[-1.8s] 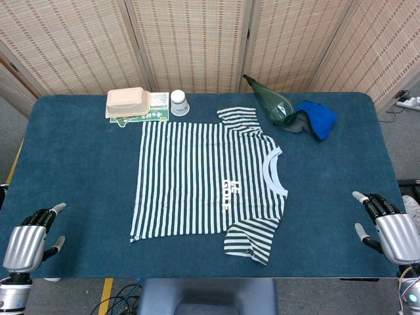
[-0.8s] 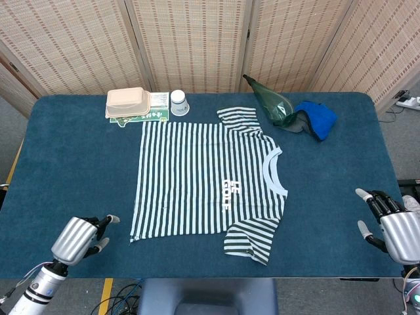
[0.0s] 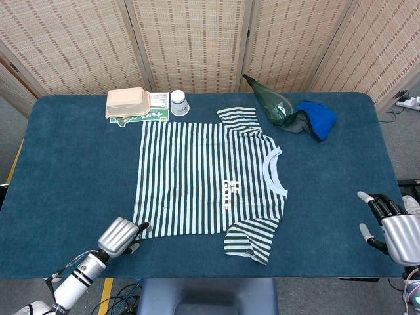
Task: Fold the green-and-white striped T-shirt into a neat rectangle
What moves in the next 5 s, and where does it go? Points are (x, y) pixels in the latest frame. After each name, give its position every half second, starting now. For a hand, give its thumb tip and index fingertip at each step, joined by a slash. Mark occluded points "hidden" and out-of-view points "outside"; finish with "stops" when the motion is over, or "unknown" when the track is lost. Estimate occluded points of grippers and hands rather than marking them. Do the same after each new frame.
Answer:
left robot hand: (138, 245)/(150, 228) (140, 241)/(152, 224) (143, 235)/(152, 223) (146, 230)/(153, 222) (149, 224)/(154, 220) (148, 225)/(153, 221) (146, 226)/(151, 222) (146, 226)/(152, 222) (146, 226)/(152, 222) (146, 225)/(151, 221) (142, 225)/(147, 221)
right robot hand: (361, 224)/(358, 193) (364, 225)/(362, 194) (363, 225)/(361, 193) (358, 224)/(354, 193) (339, 225)/(330, 196) (306, 228)/(291, 205) (286, 229)/(272, 211) (274, 227)/(260, 211) (269, 227)/(258, 215) (265, 227)/(257, 219) (265, 230)/(258, 222)

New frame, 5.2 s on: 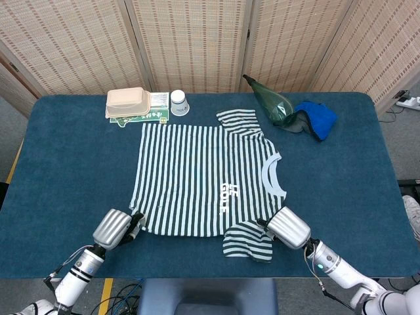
green-and-white striped T-shirt: (210, 184) (203, 201) (197, 221) (194, 236) (194, 235) (196, 220) (197, 217) (197, 214) (197, 211) stops
left robot hand: (140, 226)/(144, 221) (116, 241)/(120, 236) (102, 262)/(106, 257) (93, 282)/(97, 276) (94, 277)/(100, 270) (114, 232)/(119, 227) (128, 206)/(133, 201) (133, 194)/(137, 189) (133, 185)/(137, 180) (130, 182)/(135, 175) (129, 182)/(135, 172)
right robot hand: (266, 232)/(259, 223) (272, 251)/(264, 241) (279, 272)/(271, 261) (282, 291)/(273, 278) (279, 291)/(270, 277) (268, 264)/(259, 250) (257, 236)/(250, 224) (255, 226)/(247, 215) (252, 216)/(245, 205) (249, 207)/(242, 195) (248, 200)/(241, 189)

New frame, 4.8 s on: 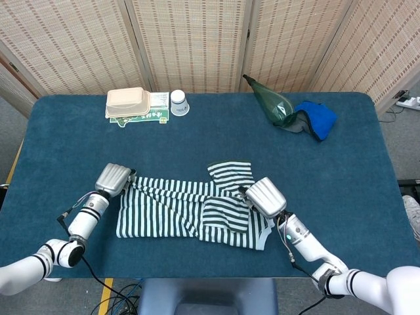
left robot hand: (130, 181)/(135, 174) (129, 182)/(135, 170) (127, 184)/(136, 163) (123, 186)/(136, 156) (118, 187)/(130, 155) (112, 189)/(122, 156) (110, 191)/(119, 159) (108, 193)/(117, 159) (105, 194)/(113, 160) (98, 198)/(105, 163) (92, 203)/(99, 168)
right robot hand: (247, 202)/(240, 191) (249, 198)/(242, 186) (251, 194)/(245, 181) (255, 191)/(247, 175) (258, 193)/(246, 167) (257, 207)/(243, 178) (254, 222)/(244, 205) (251, 218)/(242, 205) (249, 198)/(243, 186) (246, 168)/(240, 150) (243, 156)/(235, 135)

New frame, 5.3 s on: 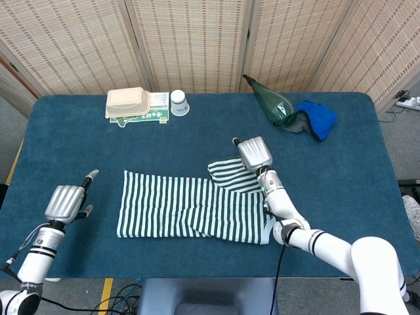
left robot hand: (91, 206)/(98, 171) (88, 210)/(93, 175) (86, 213)/(91, 178) (87, 215)/(92, 179) (89, 215)/(94, 180) (90, 216)/(95, 180) (90, 216)/(96, 180) (90, 216)/(96, 180) (90, 217)/(96, 181) stops
right robot hand: (242, 159)/(234, 140) (240, 162)/(232, 146) (240, 162)/(234, 151) (242, 163)/(238, 155) (243, 164)/(238, 156) (243, 165)/(238, 159) (243, 167)/(239, 161) (241, 169)/(237, 162) (239, 177)/(235, 171) (241, 194)/(237, 188) (247, 208)/(241, 199)

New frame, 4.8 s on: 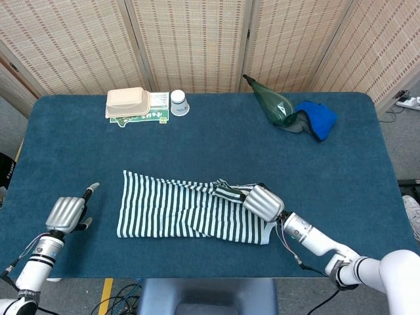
left robot hand: (91, 219)/(98, 184) (90, 219)/(97, 184) (88, 219)/(95, 183) (88, 219)/(96, 183) (87, 219)/(93, 184) (89, 218)/(98, 183) (102, 213)/(117, 191) (113, 205)/(127, 190) (120, 205)/(134, 191) (127, 204)/(141, 192) (128, 203)/(142, 190)
right robot hand: (245, 203)/(240, 196) (250, 214)/(241, 202) (249, 214)/(239, 200) (239, 208)/(229, 193) (224, 213)/(216, 200) (230, 213)/(219, 199) (268, 205)/(255, 186) (291, 209)/(276, 188) (294, 210)/(279, 188) (297, 210)/(282, 188) (298, 210)/(283, 188)

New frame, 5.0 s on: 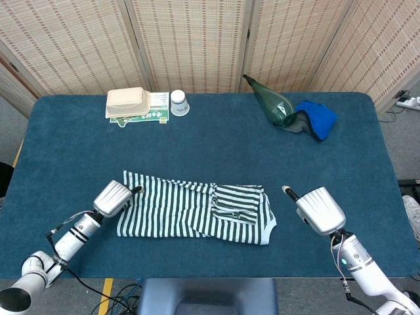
green-and-white striped T-shirt: (195, 209) (195, 209) (195, 209) (194, 210) (168, 209) (161, 209) (176, 208) (191, 207) (198, 207) stops
left robot hand: (128, 203)/(142, 190) (127, 202)/(137, 190) (129, 203)/(137, 194) (123, 202)/(129, 195) (96, 198)/(101, 192) (102, 198)/(108, 191) (139, 192)/(145, 185) (180, 191)/(186, 184) (211, 197)/(217, 190) (222, 199)/(227, 192) (228, 204)/(234, 188)
right robot hand: (298, 210)/(283, 188) (297, 211)/(283, 188) (297, 211)/(283, 188) (296, 211)/(282, 189) (295, 212)/(282, 189) (299, 211)/(286, 188) (306, 210)/(294, 187) (313, 209)/(301, 185) (317, 209)/(305, 185) (320, 209)/(308, 185) (323, 209)/(312, 185)

